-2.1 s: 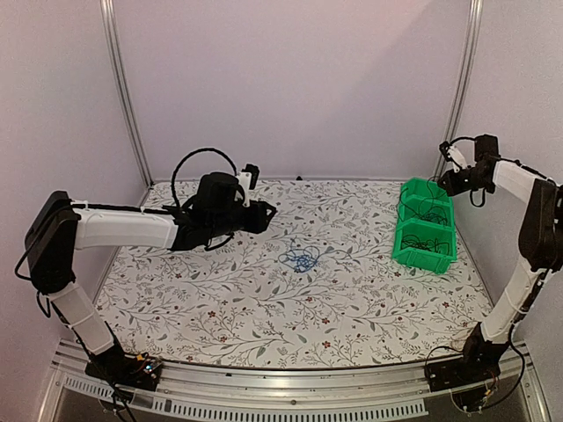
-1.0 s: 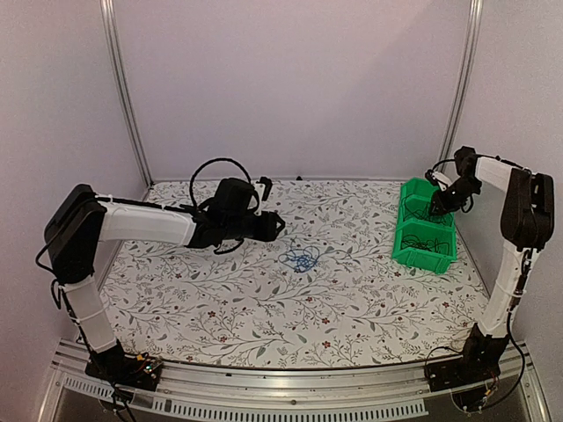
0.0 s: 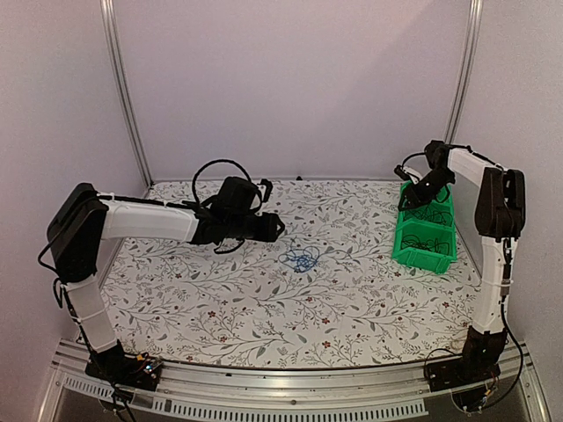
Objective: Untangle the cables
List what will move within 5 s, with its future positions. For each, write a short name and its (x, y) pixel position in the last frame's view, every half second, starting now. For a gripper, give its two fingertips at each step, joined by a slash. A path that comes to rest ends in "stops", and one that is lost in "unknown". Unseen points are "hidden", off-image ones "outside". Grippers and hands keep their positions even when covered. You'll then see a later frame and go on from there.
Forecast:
thin blue cable: (300, 258) (300, 258) (300, 258) (300, 258) (300, 258) (300, 258) (300, 258) (304, 228) (309, 208) (314, 182) (313, 148)
thin blue cable: (302, 260) (302, 260) (302, 260) (302, 260) (302, 260) (302, 260) (302, 260) (307, 250) (308, 240) (306, 230) (319, 237)
robot's left gripper: (270, 227)/(284, 228) (270, 228)/(284, 230) (271, 229)/(285, 230) (277, 228)/(291, 230) (280, 239)/(294, 241) (281, 248)/(295, 249) (295, 240)/(302, 240) (308, 191)/(308, 191) (324, 121)/(324, 121) (325, 63)/(325, 63) (318, 2)/(318, 2)
robot's right gripper: (400, 210)/(407, 208) (403, 214)/(404, 214) (414, 212)/(414, 212) (426, 223)/(427, 223) (427, 228)/(427, 227) (420, 209)/(428, 205) (397, 200)/(404, 193) (370, 188)/(377, 180) (320, 163)/(321, 151) (299, 198)/(299, 197) (313, 243)/(317, 241)

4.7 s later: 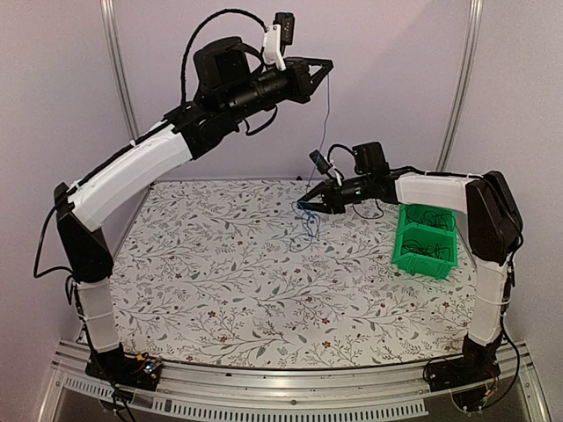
thin blue cable: (316, 169) (311, 135) (278, 97) (287, 161) (291, 173) (296, 191) (308, 161) (283, 171) (321, 155) (356, 165) (422, 165)
thin blue cable: (305, 226) (328, 245) (345, 250) (348, 252) (353, 254) stops
robot's left gripper: (330, 64)/(330, 64) outside outside (276, 12)/(276, 12) (301, 86)/(301, 86) (307, 83)/(308, 83) (294, 53)/(294, 53) (296, 49)/(296, 49) (301, 46)/(301, 46) (275, 90)/(298, 89) (271, 108)/(293, 106)
robot's right gripper: (300, 207)/(300, 205) (319, 243)/(326, 240) (333, 246)/(344, 240) (340, 231)/(349, 223) (343, 181)/(344, 169) (315, 181)/(311, 167) (306, 189)/(298, 178) (302, 185)/(295, 176) (296, 187)/(293, 184) (340, 163)/(340, 163) (412, 145)/(413, 145)

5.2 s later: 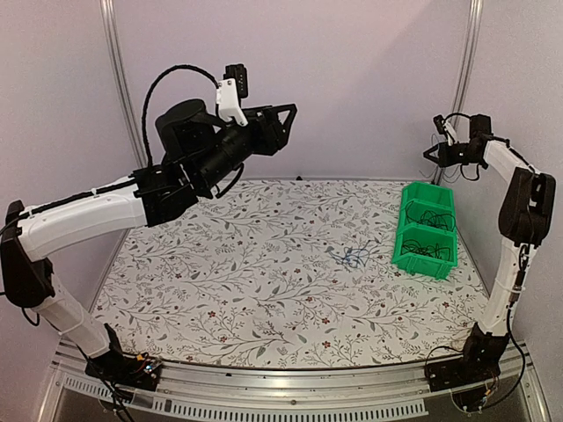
thin blue cable: (445, 165) (440, 177) (436, 189) (437, 195) (438, 197) (440, 198) (439, 196) stops
robot's left gripper: (273, 110)/(295, 109) (277, 114)/(298, 113) (277, 115)/(299, 114) (278, 116)/(300, 115) (278, 123)/(300, 122) (282, 123)/(302, 122) (315, 155)/(331, 159) (316, 169)/(331, 175) (307, 167)/(323, 171) stops
robot's right gripper: (423, 155)/(424, 155) (420, 169)/(421, 169) (430, 179)/(431, 179) (430, 191)/(438, 189) (434, 197)/(447, 190) (440, 203)/(453, 186) (458, 207)/(464, 184) (439, 191)/(445, 178) (415, 194)/(421, 190) (422, 199)/(427, 196) (424, 202)/(426, 201)

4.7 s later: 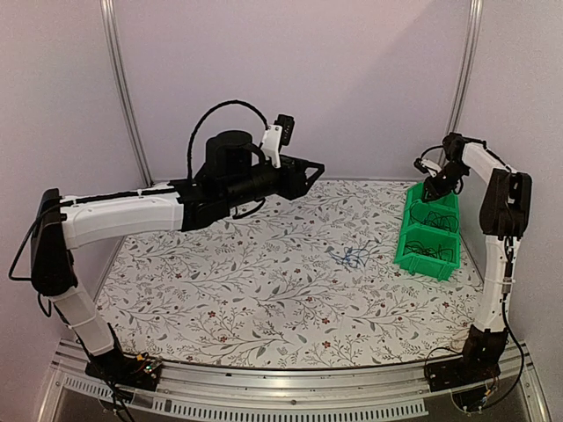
thin blue cable: (354, 255) (354, 255) (354, 255) (354, 255) (354, 255) (354, 255) (354, 255) (352, 256) (347, 239) (341, 234) (340, 225)
robot's left gripper: (307, 164)/(322, 168) (307, 164)/(322, 168) (309, 159)/(324, 163) (311, 161)/(327, 165) (313, 162)/(328, 166) (305, 192)/(319, 195) (279, 237)/(292, 237) (268, 236)/(281, 235) (269, 232)/(284, 232) (300, 195)/(314, 202) (324, 198)/(332, 204)
robot's right gripper: (423, 201)/(428, 198) (425, 200)/(426, 200) (434, 179)/(434, 179) (445, 172)/(445, 172) (439, 198)/(444, 197) (432, 175)/(443, 169) (351, 263)/(351, 250) (341, 266)/(344, 255) (337, 248)/(337, 248) (335, 212)/(335, 211) (332, 206)/(332, 205)

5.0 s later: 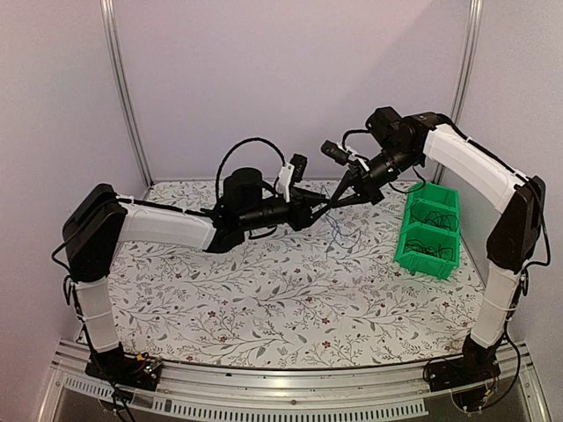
thin blue cable: (340, 223) (331, 200) (351, 187) (396, 177) (433, 169) (443, 176) (450, 155) (448, 162) (442, 185) (439, 193) (436, 198)
robot's left gripper: (325, 199)/(333, 204) (304, 190)/(310, 191) (236, 215)/(243, 212) (255, 211)/(264, 209) (259, 214)/(268, 212) (262, 213)/(271, 210) (263, 214)/(272, 212) (266, 211)/(275, 208) (266, 211)/(275, 209) stops
robot's right gripper: (332, 206)/(332, 205) (333, 184)/(333, 184) (346, 160)/(346, 159) (391, 144)/(391, 144) (430, 140)/(430, 139) (440, 150)/(440, 150) (447, 119)/(448, 119) (444, 128)/(444, 127) (436, 160)/(436, 159) (432, 185)/(432, 185) (429, 202)/(435, 200)

